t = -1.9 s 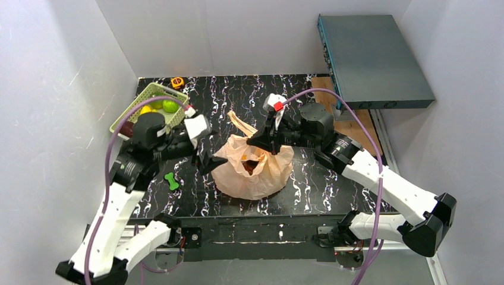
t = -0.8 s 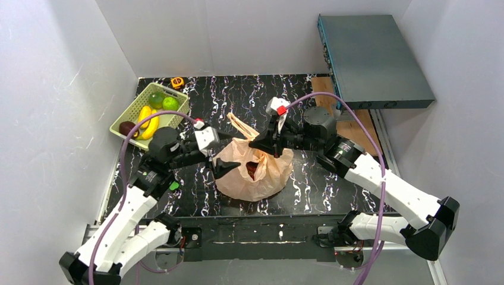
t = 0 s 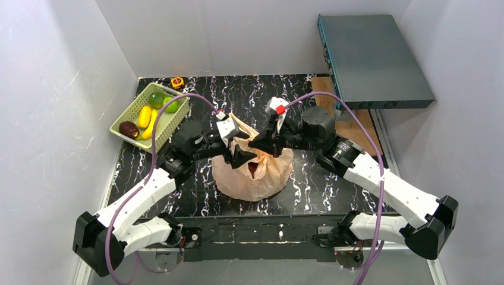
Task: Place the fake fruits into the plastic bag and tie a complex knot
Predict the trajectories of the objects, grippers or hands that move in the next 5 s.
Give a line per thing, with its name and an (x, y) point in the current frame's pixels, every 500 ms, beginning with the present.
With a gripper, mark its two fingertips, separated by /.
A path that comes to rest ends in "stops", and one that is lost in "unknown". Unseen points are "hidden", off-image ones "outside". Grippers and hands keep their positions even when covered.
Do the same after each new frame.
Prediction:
robot's left gripper: (250, 138)/(256, 154) (244, 169)/(244, 170) (241, 157)/(246, 175) (258, 145)/(263, 157) (248, 166)/(248, 166) (245, 162)/(252, 185) (241, 150)/(239, 175) (260, 156)/(248, 178) (255, 177)/(251, 182) (248, 185)/(248, 185) (248, 157)/(245, 175)
robot's right gripper: (249, 143)/(249, 143) (251, 142)/(251, 142) (253, 142)/(253, 142) (252, 140)/(252, 140) (254, 142)/(254, 142) (255, 145)/(255, 145) (256, 152)/(256, 152) (252, 154)/(252, 154) (254, 155)/(254, 155) stops

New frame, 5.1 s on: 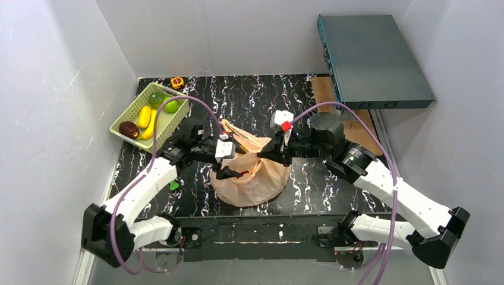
robot's left gripper: (246, 155)/(244, 174) (244, 153)/(241, 173) (245, 158)/(246, 164) (241, 171)/(241, 171) (241, 175)/(241, 175) (239, 178)/(239, 178) (237, 173)/(237, 173) (246, 149)/(246, 149) (251, 149)/(251, 149) (254, 155)/(254, 155) (226, 117)/(227, 132)
robot's right gripper: (257, 153)/(257, 153) (256, 156)/(256, 156) (254, 155)/(254, 155) (258, 154)/(266, 129) (248, 149)/(256, 132) (244, 149)/(252, 136) (255, 147)/(255, 147) (262, 151)/(262, 151) (257, 158)/(258, 153) (255, 156)/(256, 153) (257, 152)/(257, 152)

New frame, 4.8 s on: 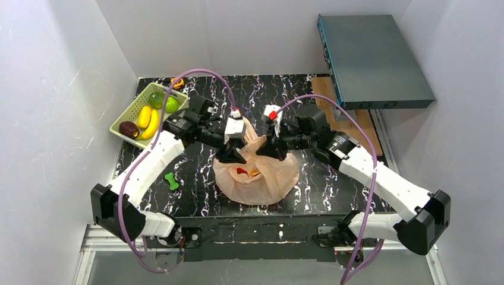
orange plastic bag with fruit: (255, 171) (256, 171) (256, 171) (256, 170) (256, 167) (256, 171) (260, 166) (263, 165) (264, 165) (261, 166) (257, 168)
robot's left gripper: (249, 151)/(247, 160) (228, 107)/(231, 121) (241, 118)/(241, 124) (244, 119)/(244, 124) (242, 135)/(242, 135) (254, 173)/(254, 173) (256, 151)/(256, 151) (258, 154)/(258, 154) (259, 157)/(259, 157) (260, 155)/(260, 155) (262, 154)/(262, 154)
robot's right gripper: (256, 152)/(256, 152) (257, 152)/(257, 152) (257, 152)/(257, 152) (257, 152)/(257, 152) (260, 144)/(260, 144) (260, 147)/(260, 147) (245, 145)/(245, 145) (268, 146)/(279, 132) (277, 140)/(279, 138) (259, 160)/(266, 150) (244, 157)/(252, 145)

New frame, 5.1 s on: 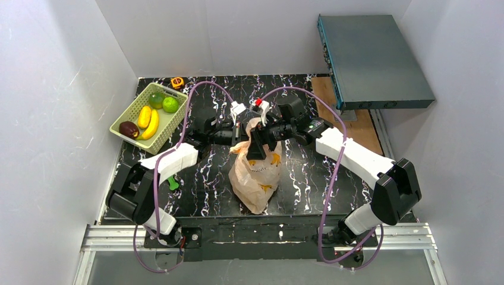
robot's left gripper: (262, 154)/(262, 154) (264, 158)/(264, 158) (263, 159)/(263, 159) (265, 161)/(265, 161) (270, 165)/(270, 165) (270, 163)/(270, 163) (270, 163)/(270, 163) (270, 163)/(270, 163) (270, 163)/(270, 163) (270, 163)/(270, 163) (259, 157)/(259, 158)
robot's right gripper: (243, 157)/(252, 145) (248, 155)/(256, 142) (268, 150)/(272, 145) (253, 151)/(260, 144) (248, 147)/(257, 139) (270, 146)/(279, 137) (272, 161)/(276, 158) (266, 158)/(269, 155) (267, 154)/(268, 153) (266, 155)/(267, 155) (271, 154)/(271, 154)

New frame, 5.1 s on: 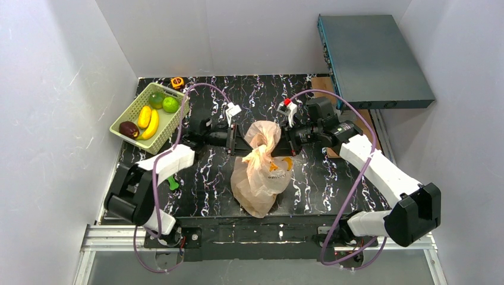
orange plastic bag with fruit: (261, 170) (261, 170) (261, 170) (261, 170) (259, 171) (257, 171) (256, 172) (257, 170) (254, 168) (251, 168) (249, 162)
robot's left gripper: (257, 156)/(257, 157) (226, 145)/(227, 155) (238, 161)/(238, 170) (250, 158)/(250, 163) (240, 160)/(240, 160) (232, 167)/(232, 167) (234, 165)/(234, 165) (234, 164)/(234, 164) (219, 152)/(219, 152) (199, 162)/(199, 162) (196, 152)/(196, 152)
robot's right gripper: (271, 154)/(271, 154) (274, 153)/(274, 153) (272, 154)/(272, 154) (272, 154)/(272, 154) (282, 156)/(282, 156) (290, 158)/(290, 158) (278, 164)/(283, 153) (279, 162)/(281, 158) (291, 154)/(291, 154) (298, 163)/(298, 163) (298, 148)/(298, 148)

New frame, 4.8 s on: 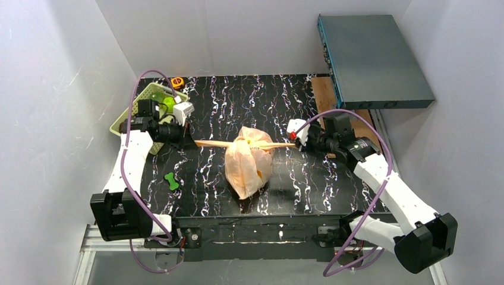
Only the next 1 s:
robot's left gripper: (196, 148)/(196, 148) (198, 160)/(198, 160) (186, 148)/(195, 153)
robot's right gripper: (299, 145)/(299, 145) (295, 152)/(295, 152) (299, 155)/(306, 140)

